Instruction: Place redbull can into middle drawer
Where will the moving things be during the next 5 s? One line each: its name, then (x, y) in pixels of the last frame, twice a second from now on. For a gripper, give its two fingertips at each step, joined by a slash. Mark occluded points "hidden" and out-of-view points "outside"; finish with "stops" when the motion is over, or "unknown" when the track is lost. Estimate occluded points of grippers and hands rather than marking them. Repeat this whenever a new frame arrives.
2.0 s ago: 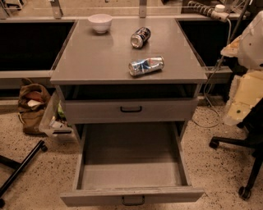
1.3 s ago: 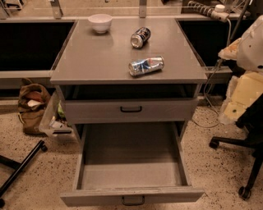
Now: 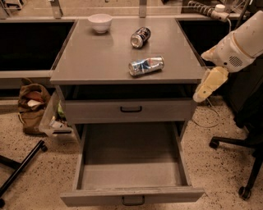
silver and blue Red Bull can: (146, 66) (146, 66) (146, 66) (146, 66) (146, 66) (146, 66) (146, 66) (146, 66) (146, 66) (159, 52) (166, 40)
robot gripper with yellow fingers: (197, 99)/(202, 56) (189, 89)/(194, 46) (176, 77)/(181, 36) (167, 72)/(170, 32) (159, 71)/(161, 32) (157, 75)/(158, 38) (156, 79)/(155, 44) (155, 75)/(155, 50) (154, 71)/(155, 57) (167, 59)/(170, 42) (174, 50)/(179, 30)

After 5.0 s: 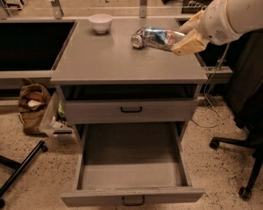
silver and blue Red Bull can: (166, 40) (153, 60) (139, 92) (141, 104) (142, 116) (139, 136) (135, 144) (134, 146) (132, 149) (131, 152) (129, 155)
robot gripper with yellow fingers: (174, 50)/(179, 30) (160, 70)/(168, 51) (146, 101)/(151, 84) (146, 113)/(153, 97) (147, 126)/(155, 111) (143, 145)/(152, 132) (139, 154)/(148, 140) (137, 156)/(145, 143) (135, 158)/(143, 146) (133, 160)/(141, 149) (131, 163)/(139, 152)

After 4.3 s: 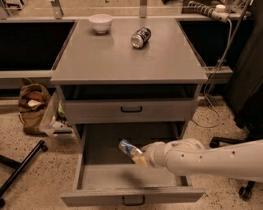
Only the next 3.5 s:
silver and blue Red Bull can: (131, 151) (130, 154) (128, 157) (126, 161) (124, 163) (125, 163) (126, 162) (127, 162)
robot gripper with yellow fingers: (134, 160)/(142, 148) (132, 162)/(140, 151) (130, 164)/(137, 154) (127, 168)/(135, 158) (126, 170)/(133, 161) (125, 172)/(134, 161) (124, 175)/(138, 158) (122, 177)/(142, 154)

